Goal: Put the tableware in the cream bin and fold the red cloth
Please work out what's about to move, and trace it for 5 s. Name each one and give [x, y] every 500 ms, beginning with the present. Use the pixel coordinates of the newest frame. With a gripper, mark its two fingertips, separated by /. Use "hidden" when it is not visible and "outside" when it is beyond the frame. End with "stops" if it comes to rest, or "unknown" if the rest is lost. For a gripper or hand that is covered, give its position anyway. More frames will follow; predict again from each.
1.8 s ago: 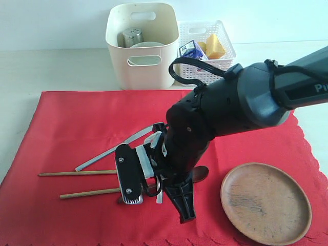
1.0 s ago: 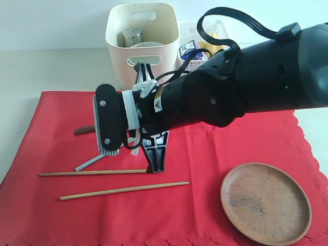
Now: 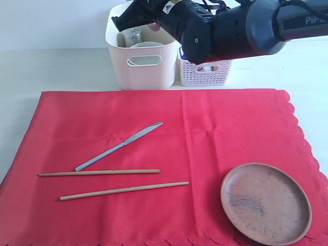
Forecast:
dark wooden spoon: [151, 16] [155, 23] [157, 30] [157, 42] [154, 45] [152, 46] hidden hidden [152, 46] stops
wooden chopstick: [124, 191] [124, 191] [124, 191] [124, 191] [124, 191] [124, 191] [124, 191] [124, 191] [124, 191] [125, 189] [126, 183]
robot's right gripper: outside [143, 1]/outside [142, 0]/outside [142, 6]/[166, 2] [135, 8]/[144, 4] [130, 26]/[130, 26] [103, 120]/[104, 119] [104, 191]/[109, 156] [109, 199]/[115, 163] [110, 197]/[114, 169] [113, 188]/[115, 179]

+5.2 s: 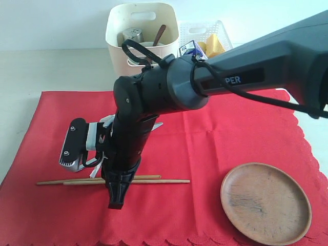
wooden chopstick: [98, 180] [89, 115] [80, 49] [97, 18] [132, 10] [161, 3] [168, 6] [162, 15] [146, 28] [138, 41] [135, 45]
wooden chopstick: [127, 182] [114, 120] [102, 59] [113, 27] [139, 16] [161, 7] [166, 13] [163, 18] [150, 20] [137, 26] [133, 28]
robot's right gripper: [114, 187]/[115, 179] [100, 154]/[101, 145] [64, 66]/[68, 56] outside outside outside outside outside [142, 2]/outside outside outside

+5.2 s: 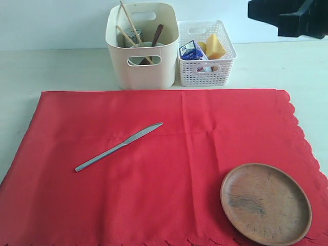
round wooden plate: [266, 204] [264, 204] [264, 204] [264, 204] [264, 204] [264, 204] [264, 204] [258, 203] [252, 203] [248, 199] [252, 186]
metal table knife: [119, 146] [119, 146] [119, 146] [119, 146] [119, 146] [119, 146] [119, 146] [115, 145] [111, 144] stops
robot's right gripper: [247, 8]/[248, 8] [247, 35]/[247, 35] [271, 77]/[271, 76] [285, 112]/[285, 112] [269, 141]/[291, 139] [270, 157]/[297, 154] [271, 171]/[298, 169] [277, 178]/[305, 178] [271, 187]/[283, 187] [274, 176]/[279, 175] [282, 153]/[285, 152]

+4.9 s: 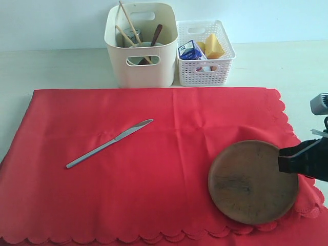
round wooden plate: [253, 182] [248, 199] [243, 205] [247, 203] [249, 203] [249, 203] [245, 205] [235, 207] [232, 189] [216, 111] [184, 39]
robot's right gripper: [281, 153]/[285, 153] [278, 184]/[283, 184] [246, 167]/[270, 162] [246, 184]/[267, 181] [253, 172]/[276, 168] [256, 177]/[278, 173] [252, 182]/[273, 178] [254, 192]/[266, 191] [257, 173]/[261, 172] [250, 81]/[253, 81] [213, 12]/[216, 13]

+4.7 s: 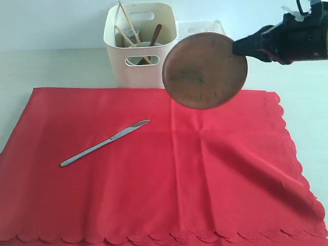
round wooden plate: [205, 71] [170, 18] [143, 13] [142, 47] stops
robot's right gripper: [232, 45]/[234, 45] outside outside [158, 0]/[170, 3] [156, 4]/[170, 7] outside [152, 18]/[152, 18] [85, 51]/[85, 51] [108, 66]/[109, 66] [151, 60]/[151, 60] [130, 109]/[130, 109]

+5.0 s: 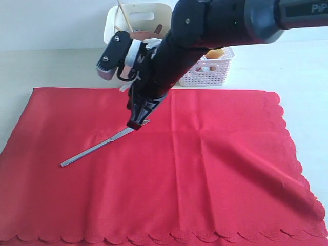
wooden chopstick: [134, 45] hidden hidden hidden hidden hidden hidden hidden [134, 45] [134, 44] [137, 39]
metal table knife: [106, 142] [106, 142] [106, 144] [110, 150] [113, 153] [108, 132] [102, 96] [109, 29] [138, 3] [132, 9] [124, 39]
robot's right gripper: [130, 109]/[130, 109] [98, 150]/[98, 149] [91, 154]/[92, 132] [96, 157]/[97, 152] [98, 158]/[98, 154] [94, 141]/[94, 136] [84, 104]/[84, 98] [93, 25]/[96, 20] outside outside outside

